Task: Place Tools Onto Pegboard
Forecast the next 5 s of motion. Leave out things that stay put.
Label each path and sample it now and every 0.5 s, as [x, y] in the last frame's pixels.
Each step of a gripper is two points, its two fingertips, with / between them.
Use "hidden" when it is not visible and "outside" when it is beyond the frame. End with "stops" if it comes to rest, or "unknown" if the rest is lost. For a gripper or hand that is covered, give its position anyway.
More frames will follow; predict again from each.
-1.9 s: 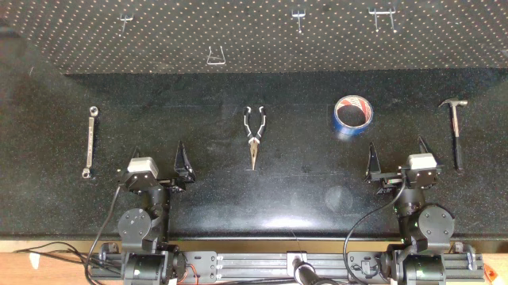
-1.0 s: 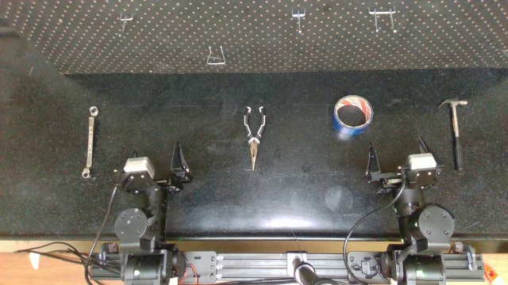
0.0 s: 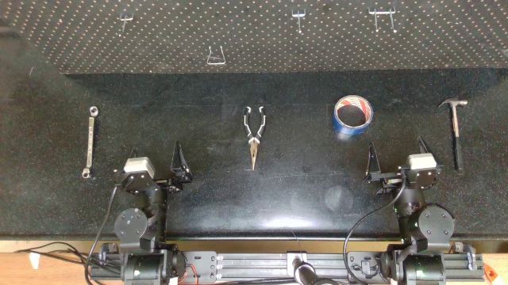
silver box-end wrench: [90, 142] [90, 142] [90, 142] [90, 142] [90, 142] [90, 142] [90, 142] [90, 142] [90, 142] [83, 139] [53, 121]
left gripper: [134, 146]/[177, 140] [137, 146]/[180, 142] [122, 138]/[166, 133] [88, 165]/[124, 165] [67, 175]/[99, 177] [69, 155]/[99, 157] [79, 134]/[107, 134] [82, 137]/[107, 136] [86, 138]/[100, 138] [80, 134]/[86, 134] [49, 117]/[57, 116]

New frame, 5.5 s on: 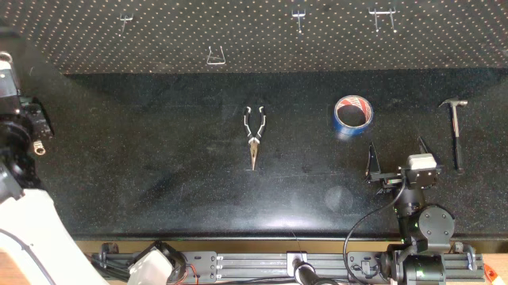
silver box-end wrench: [22, 104] [88, 88] [121, 79] [130, 98] [129, 93] [127, 77] [128, 68] [136, 53] [139, 45] stops
left gripper: [19, 100]/[27, 97] [84, 83]/[92, 82] [117, 75]/[124, 74] [125, 94]/[132, 93] [124, 89]/[131, 88] [122, 73]/[129, 72] [123, 64]/[130, 64] [120, 58]/[144, 57] [112, 84]/[155, 83] [119, 103]/[165, 105] [185, 126]/[224, 131]

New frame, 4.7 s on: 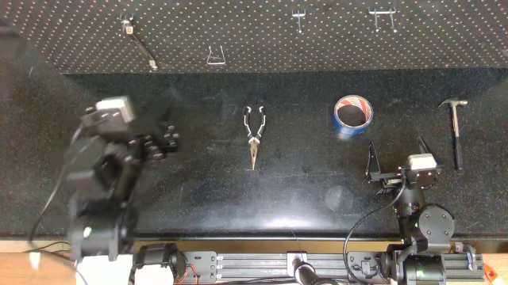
black and white needle-nose pliers: [254, 136] [254, 136] [254, 136] [254, 136] [254, 136] [253, 136] [253, 137] [235, 116] [212, 90] [190, 63] [174, 91]
left gripper: [127, 103]/[171, 108] [224, 141]/[259, 147] [234, 129]/[268, 132] [238, 126]/[271, 127] [240, 125]/[269, 126] [242, 126]/[264, 126] [243, 126]/[263, 126] [224, 103]/[244, 102] [200, 75]/[221, 73] [176, 48]/[198, 44] [158, 82]/[182, 80]

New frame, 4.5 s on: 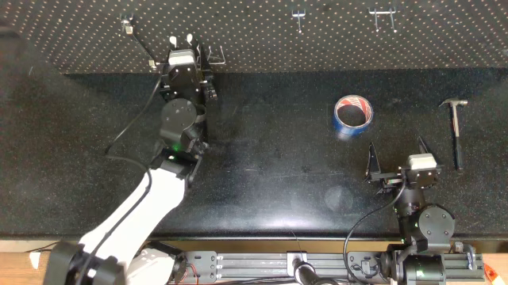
black and white needle-nose pliers: [190, 63] [174, 91] [169, 103] [209, 51] [204, 48] [208, 50] [211, 53] stops
left gripper: [176, 48]/[198, 44] [158, 82]/[182, 80] [152, 97]/[178, 97] [198, 30]/[223, 34] [191, 27]/[217, 29] [191, 36]/[222, 38] [191, 45]/[227, 46] [172, 85]/[214, 87] [146, 135]/[192, 138] [139, 143]/[184, 141] [138, 144]/[183, 142]

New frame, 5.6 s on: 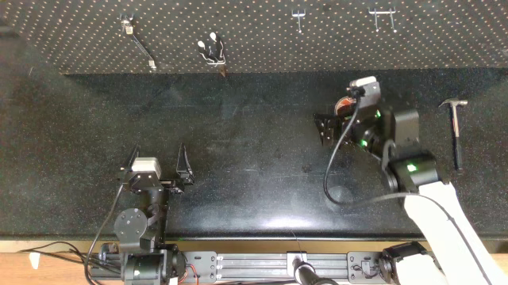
blue tape roll: [352, 116] [352, 116] [351, 109] [339, 75] [314, 47] [305, 37] [299, 36] [297, 34] stops
right gripper: [314, 114]/[354, 104] [322, 117]/[352, 114] [330, 113]/[337, 112] [318, 80]/[324, 78] [292, 49]/[298, 48] [283, 41]/[289, 40] [276, 40]/[284, 39] [286, 52]/[313, 48] [355, 93]/[395, 87] [440, 139]/[469, 136] [442, 142]/[464, 139]

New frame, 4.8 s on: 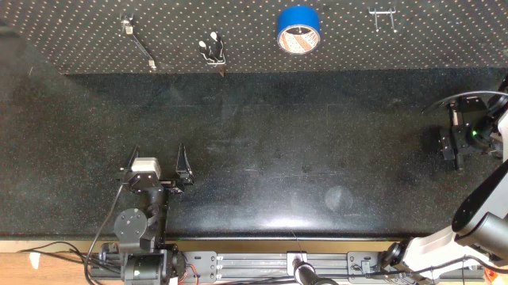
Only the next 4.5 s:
black-handled claw hammer: [456, 133] [455, 133] [453, 133] [466, 100] [398, 55] [382, 49] [380, 36] stops
right gripper: [441, 142]/[466, 139] [445, 142]/[462, 139] [449, 141]/[458, 139] [460, 110]/[469, 110] [394, 67]/[402, 66] [377, 59]/[386, 59] [367, 63]/[401, 59] [366, 94]/[404, 88] [366, 126]/[408, 117] [365, 145]/[410, 135]

